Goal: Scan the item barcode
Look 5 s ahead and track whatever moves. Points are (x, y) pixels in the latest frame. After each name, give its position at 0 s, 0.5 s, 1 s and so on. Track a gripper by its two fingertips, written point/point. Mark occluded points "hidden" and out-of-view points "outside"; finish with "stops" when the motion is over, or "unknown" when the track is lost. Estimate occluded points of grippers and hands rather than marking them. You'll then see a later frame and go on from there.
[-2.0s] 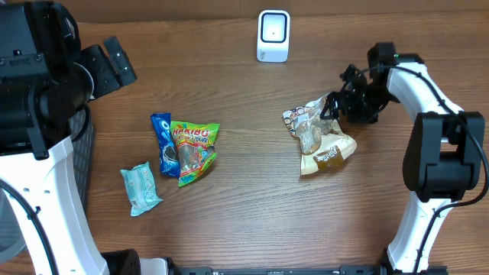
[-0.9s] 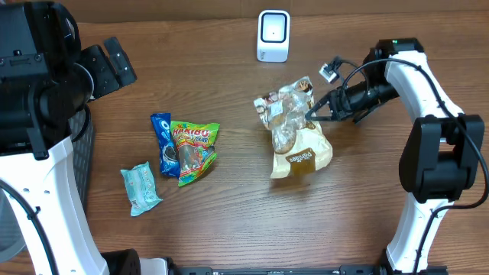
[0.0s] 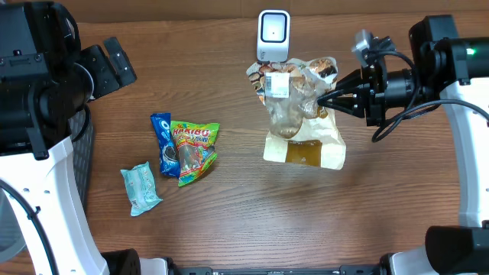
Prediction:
beige snack pouch with clear window: (299, 113) (320, 86) (297, 90) (307, 131) (313, 142) (311, 133) (309, 122) (279, 56) (268, 44) (265, 50) (263, 66)
robot's right gripper: (320, 100)/(320, 100) (349, 74)/(349, 74) (306, 79)/(306, 79) (302, 129)/(302, 129) (291, 121)/(314, 116) (302, 139)/(324, 138) (314, 130)/(314, 130) (281, 49)/(281, 49) (264, 55)/(264, 55) (268, 53)/(268, 53) (260, 70)/(260, 70)

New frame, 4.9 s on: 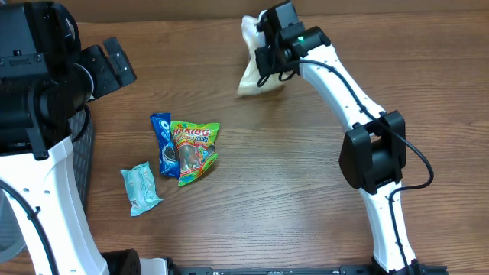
beige snack pouch with clear window: (262, 58) (265, 95) (335, 93) (384, 112) (394, 141) stops
green Haribo candy bag: (194, 150) (194, 150) (194, 150) (194, 150) (194, 150) (194, 150) (194, 150) (191, 151) (212, 138) (241, 129) (264, 128)
blue Oreo packet: (166, 145) (166, 145) (166, 145) (166, 145) (166, 145) (166, 145) (166, 145) (164, 146) (158, 146) stops
robot's right gripper: (264, 63)/(264, 63) (269, 94)/(269, 94) (315, 93)/(315, 93) (392, 107)/(392, 107) (385, 126)/(409, 142) (276, 90)/(304, 92) (211, 138)/(235, 136) (196, 138)/(210, 137) (202, 148)/(203, 148) (270, 123)/(270, 123) (279, 118)/(279, 118)

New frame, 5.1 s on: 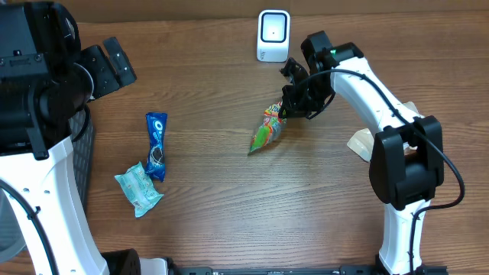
green Haribo candy bag: (268, 128) (295, 141) (269, 141) (267, 141) (266, 143) (261, 155) (256, 170) (256, 170) (260, 163) (279, 147) (300, 137)
robot's right gripper: (281, 117)/(281, 117) (307, 124)/(307, 124) (237, 128)/(266, 120) (270, 106)/(304, 98) (283, 130)/(303, 131) (245, 141)/(256, 142) (267, 137)/(285, 138) (248, 176)/(261, 168) (228, 209)/(240, 193) (236, 142)/(259, 130) (256, 100)/(286, 98)

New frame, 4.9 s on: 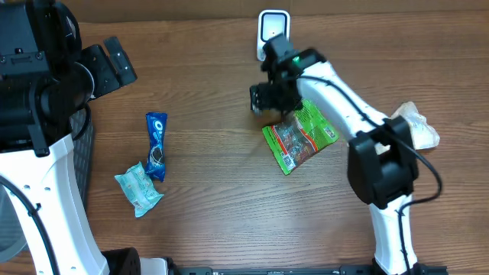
green Haribo candy bag: (300, 137) (300, 137) (296, 138) (292, 131) (283, 101) (273, 71) (267, 53) hidden hidden hidden hidden
robot's right gripper: (253, 109)/(280, 107) (307, 114)/(337, 107) (296, 137)/(320, 124) (303, 137)/(303, 137) (280, 106)/(280, 106) (284, 59)/(284, 59) (286, 34)/(286, 34) (280, 32)/(280, 32) (265, 1)/(265, 1) outside outside

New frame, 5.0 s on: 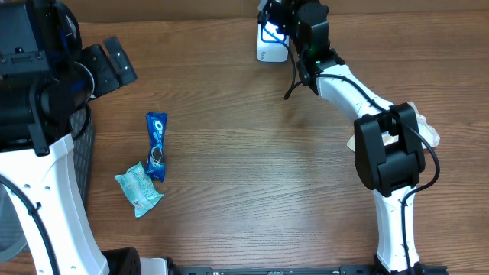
beige snack pouch with clear window: (394, 141) (394, 141) (394, 141) (394, 141) (394, 141) (394, 141) (393, 141) (396, 146) (400, 150) stops
green Haribo candy bag: hidden hidden hidden hidden (270, 6) (251, 64) (339, 105) (389, 110) (377, 113) stops
robot's right gripper: outside outside outside outside outside (238, 53)/(238, 53) (369, 75)/(369, 75) (401, 92)/(419, 112) (275, 54)/(299, 58) (165, 144)/(185, 137) (156, 154)/(173, 146)

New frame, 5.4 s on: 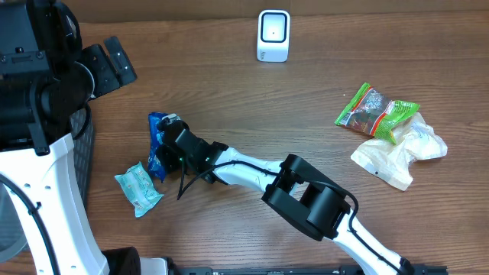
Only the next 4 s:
blue Oreo packet: (158, 147) (204, 159) (251, 162) (265, 138) (274, 108) (260, 109) (229, 136) (246, 143) (244, 148)
robot's right gripper: (161, 153)/(166, 151) (224, 149)/(226, 149) (252, 162)/(253, 162) (257, 135)/(257, 135) (276, 98)/(276, 98) (265, 103)/(265, 103) (222, 134)/(222, 134) (274, 121)/(284, 127) (243, 136)/(267, 139)

